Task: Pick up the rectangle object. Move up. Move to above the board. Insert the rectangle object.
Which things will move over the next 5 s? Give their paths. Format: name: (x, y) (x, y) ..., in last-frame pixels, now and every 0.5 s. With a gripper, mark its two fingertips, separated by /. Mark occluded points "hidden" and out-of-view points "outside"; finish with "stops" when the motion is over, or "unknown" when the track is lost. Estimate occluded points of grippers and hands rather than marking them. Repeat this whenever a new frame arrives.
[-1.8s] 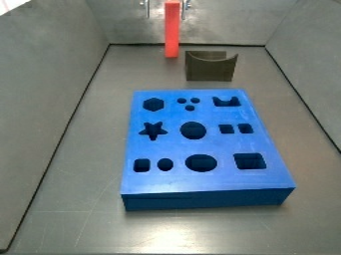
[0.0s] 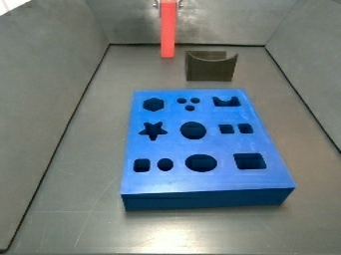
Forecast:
red rectangular block: (168, 29) (167, 29) (167, 29) (166, 28) (166, 28) (166, 28) (165, 28) (165, 28) (161, 27) (151, 19) (142, 9)
gripper: (176, 18)/(163, 18) (174, 18)/(161, 18) (173, 18)/(160, 17) (173, 18)/(160, 17) (173, 18)/(160, 17) (173, 18)/(160, 17) (173, 18)/(160, 17) (173, 18)/(160, 17) (172, 18)/(159, 17) (159, 2)/(145, 1) outside

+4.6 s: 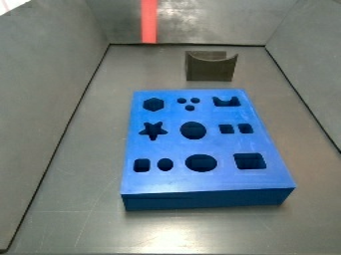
red rectangular block: (149, 17) (140, 7) hidden hidden (139, 1) (138, 4) (147, 10) (155, 16) (167, 20) (193, 33) (220, 46)
gripper: outside outside outside outside outside outside outside outside outside outside (241, 12)/(207, 12)

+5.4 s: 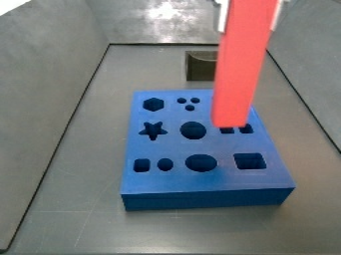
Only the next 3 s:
red rectangular block: (242, 56) (269, 79) (287, 92) (287, 99) (273, 109) (259, 119) (251, 125)
blue board with shaped holes: (202, 147) (202, 147) (202, 147) (202, 147) (198, 147) (194, 147) (192, 146)
gripper: (262, 31)/(227, 32) (285, 58)/(249, 61) (303, 72)/(267, 76) (302, 82)/(268, 86) (290, 97)/(257, 101) (267, 113)/(235, 117) (264, 116)/(232, 120)

